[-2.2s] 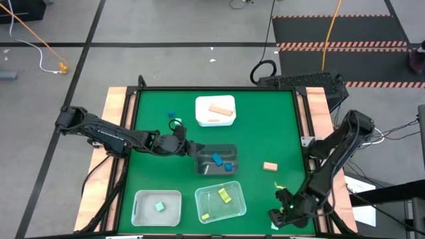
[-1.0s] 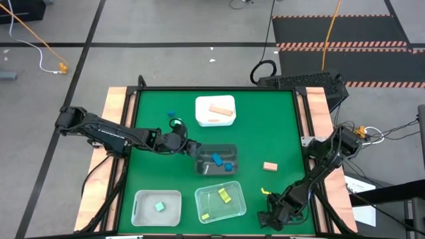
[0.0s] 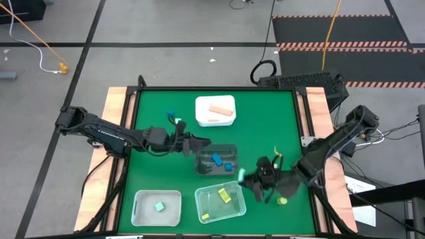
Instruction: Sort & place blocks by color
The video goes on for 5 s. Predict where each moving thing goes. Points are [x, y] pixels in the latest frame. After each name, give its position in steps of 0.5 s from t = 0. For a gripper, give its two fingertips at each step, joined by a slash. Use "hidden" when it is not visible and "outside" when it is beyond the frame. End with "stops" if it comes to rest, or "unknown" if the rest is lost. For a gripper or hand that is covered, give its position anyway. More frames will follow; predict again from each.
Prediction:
long mint block: [242, 176] [225, 150] [220, 139] [208, 145] [207, 145] [207, 145] [207, 144] [207, 152] [187, 195] [164, 211] [162, 216]
robot's left gripper: [211, 141]/[211, 143] [210, 138]/[210, 142] [209, 135]/[209, 141] [209, 142]/[209, 151] [209, 138]/[210, 145] [210, 142]/[210, 146] [210, 140]/[210, 144] [209, 149]/[209, 152] [193, 195]/[193, 197] [160, 215]/[164, 217] [152, 215]/[159, 217]
robot's right gripper: [240, 183]/[241, 180] [222, 153]/[222, 150] [218, 143]/[219, 140] [205, 147]/[206, 145] [205, 149]/[205, 147] [204, 147]/[205, 145] [204, 149]/[205, 145] [216, 183]/[215, 178] [220, 193]/[218, 187] stops

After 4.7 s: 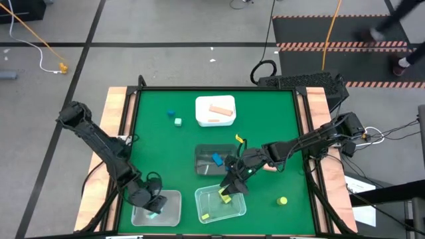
peach block: [270, 167] [270, 167] [270, 167] [270, 167] [270, 167] [270, 167] [270, 167] hidden hidden [246, 133] [240, 115]
robot's left gripper: [155, 212]/[159, 214] [154, 218]/[162, 220] [186, 202]/[188, 201] [199, 171]/[200, 172] [200, 127]/[201, 132] [197, 108]/[198, 114] [195, 104]/[197, 109] [194, 107]/[196, 112] [194, 107]/[196, 111] [193, 101]/[196, 107] [200, 99]/[201, 106]
robot's right gripper: [222, 194]/[220, 186] [221, 192]/[220, 185] [233, 186]/[236, 181] [253, 181]/[257, 176] [237, 151]/[241, 145] [247, 144]/[252, 137] [267, 160]/[267, 149] [266, 171]/[265, 160] [267, 171]/[268, 163] [259, 160]/[261, 156] [236, 107]/[238, 104]

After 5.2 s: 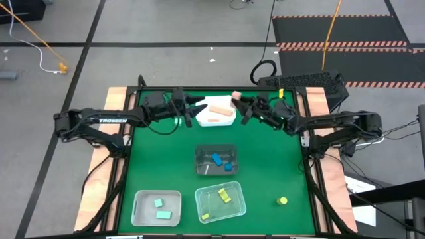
peach block: [236, 99] [215, 96] [209, 100] [209, 103] [208, 103] [208, 108] [210, 111] [213, 112] stops
robot's left gripper: [205, 98]/[207, 105] [211, 94]/[215, 105] [213, 99]/[215, 106] [215, 106]/[216, 111] [208, 103]/[211, 107] [209, 112]/[212, 116] [209, 112]/[213, 116] [210, 106]/[216, 112] [188, 105]/[194, 111] [165, 108]/[172, 109] [168, 111]/[173, 112]
robot's right gripper: [232, 99]/[234, 96] [209, 97]/[210, 93] [206, 104]/[206, 100] [206, 109]/[206, 104] [221, 112]/[224, 102] [233, 127]/[239, 119] [234, 129]/[240, 120] [233, 132]/[239, 124] [232, 128]/[237, 119] stops

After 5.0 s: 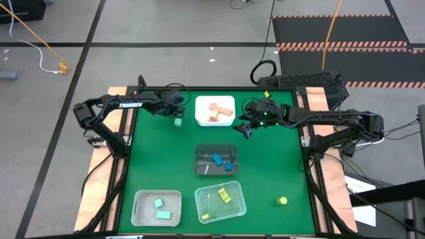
mint cube: [178, 122] [178, 122] [178, 122] [178, 122] [178, 122] hidden hidden [194, 107] [197, 107] [198, 110] [192, 137]
robot's left gripper: [168, 111]/[173, 112] [170, 109]/[178, 110] [174, 109]/[182, 110] [176, 118]/[184, 119] [174, 118]/[182, 119] [171, 121]/[180, 123] [178, 119]/[183, 120] [188, 106]/[191, 107] [198, 102]/[199, 104] [198, 104]/[198, 107] [199, 135]/[198, 136]
robot's right gripper: [232, 127]/[237, 118] [232, 127]/[237, 118] [232, 121]/[240, 113] [232, 122]/[239, 113] [232, 121]/[240, 113] [232, 121]/[240, 113] [232, 121]/[240, 113] [232, 121]/[240, 113] [233, 120]/[241, 112] [234, 117]/[242, 108] [233, 117]/[242, 109]

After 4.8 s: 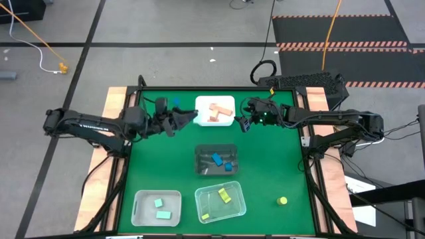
mint cube: [197, 114] [185, 171] [158, 201] hidden [168, 200] stops
robot's left gripper: [198, 112]/[197, 114] [190, 168]/[191, 167] [155, 199]/[160, 198] [149, 202]/[160, 200] [172, 179]/[178, 176] [177, 119]/[182, 119] [176, 105]/[182, 106] [171, 103]/[176, 102] [176, 106]/[180, 105] [171, 107]/[174, 104] [171, 104]/[177, 98]
robot's right gripper: [234, 117]/[242, 109] [233, 117]/[242, 109] [233, 117]/[242, 109] [230, 111]/[238, 104] [227, 100]/[233, 93] stops

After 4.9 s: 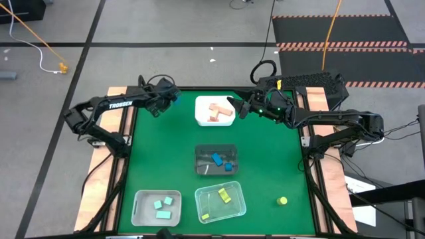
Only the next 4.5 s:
robot's left gripper: [171, 104]/[176, 99] [169, 106]/[177, 98] [172, 103]/[181, 96] [170, 103]/[179, 96] [173, 100]/[177, 98] [176, 104]/[178, 103] [178, 105]/[187, 101] [172, 91]/[182, 92] [182, 86]/[190, 88] [197, 116]/[201, 119]

